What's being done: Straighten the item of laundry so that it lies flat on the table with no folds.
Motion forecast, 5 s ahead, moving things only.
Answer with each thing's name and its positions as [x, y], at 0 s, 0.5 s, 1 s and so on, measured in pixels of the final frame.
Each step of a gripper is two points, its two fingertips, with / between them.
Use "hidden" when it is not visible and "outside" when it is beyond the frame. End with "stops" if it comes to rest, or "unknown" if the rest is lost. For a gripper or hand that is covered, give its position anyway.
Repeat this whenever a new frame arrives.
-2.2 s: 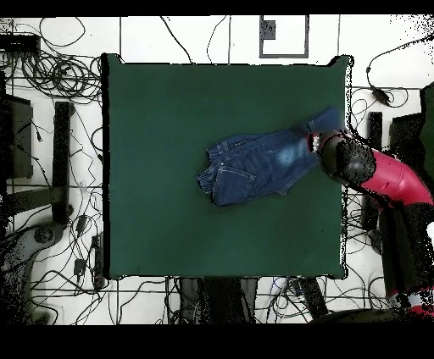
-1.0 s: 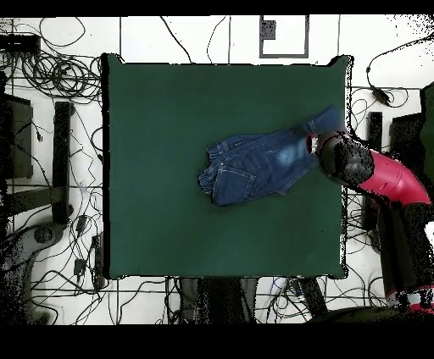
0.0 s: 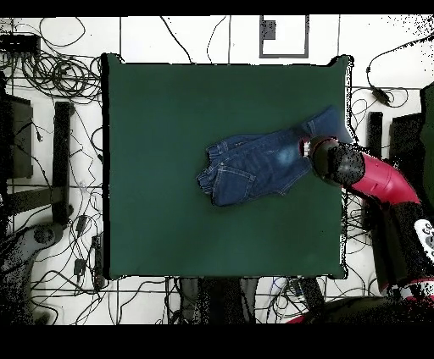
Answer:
gripper: [304, 139]/[317, 138] [304, 140]/[317, 138] [304, 143]/[318, 141] [281, 148]/[296, 146] [258, 150]/[273, 149] [253, 154]/[267, 155] [250, 154]/[264, 156] [250, 150]/[260, 159] [260, 156]/[266, 169] [280, 160]/[284, 173] [268, 158]/[273, 171]

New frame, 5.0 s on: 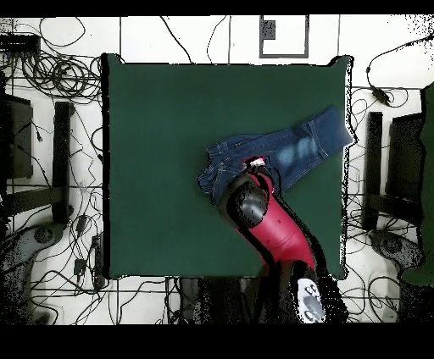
gripper: [269, 158]/[274, 171] [256, 158]/[260, 171] [257, 163]/[260, 176] [253, 166]/[256, 179] [240, 166]/[244, 178] [244, 166]/[247, 178] [255, 164]/[257, 177] [255, 164]/[257, 177] [246, 163]/[249, 176] [245, 163]/[248, 176] [251, 164]/[253, 177]

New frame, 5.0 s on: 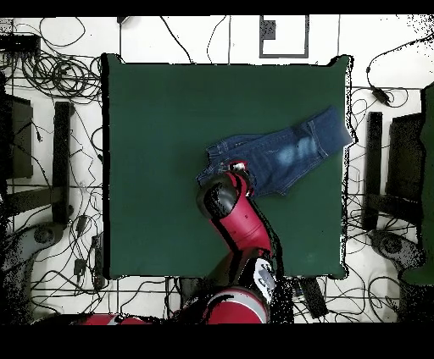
gripper: [251, 164]/[254, 177] [253, 164]/[255, 177] [249, 168]/[252, 180] [246, 170]/[249, 181] [248, 175]/[248, 175] [248, 175]/[248, 175] [246, 174]/[246, 174] [248, 179]/[248, 179] [254, 195]/[254, 195] [249, 199]/[249, 199] [231, 194]/[236, 206]

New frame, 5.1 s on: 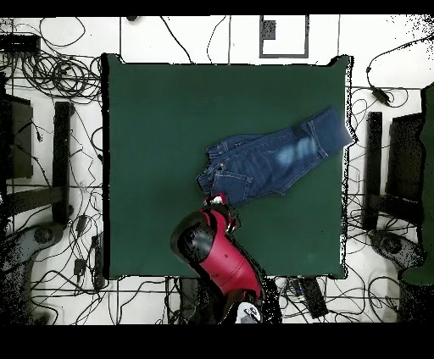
gripper: [231, 194]/[236, 207] [233, 197]/[238, 209] [241, 190]/[246, 203] [244, 180]/[248, 192] [240, 175]/[245, 187] [238, 174]/[243, 186] [238, 174]/[243, 186] [238, 175]/[243, 187] [237, 176]/[242, 188] [238, 172]/[243, 185] [241, 155]/[246, 168]

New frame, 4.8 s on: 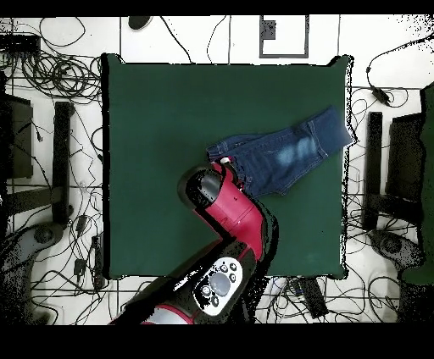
gripper: [240, 163]/[245, 176] [240, 151]/[246, 164] [237, 149]/[243, 161] [228, 148]/[235, 161] [229, 148]/[235, 161] [235, 148]/[240, 161] [237, 146]/[243, 159] stops

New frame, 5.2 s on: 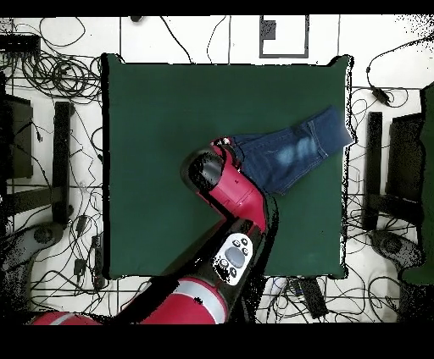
gripper: [238, 142]/[243, 155] [236, 141]/[241, 154] [235, 141]/[240, 154] [235, 144]/[240, 157] [234, 152]/[238, 165] [233, 156]/[238, 168] [236, 158]/[241, 170] [237, 158]/[242, 169] [236, 157]/[242, 169] [231, 156]/[237, 168] [227, 157]/[233, 169]

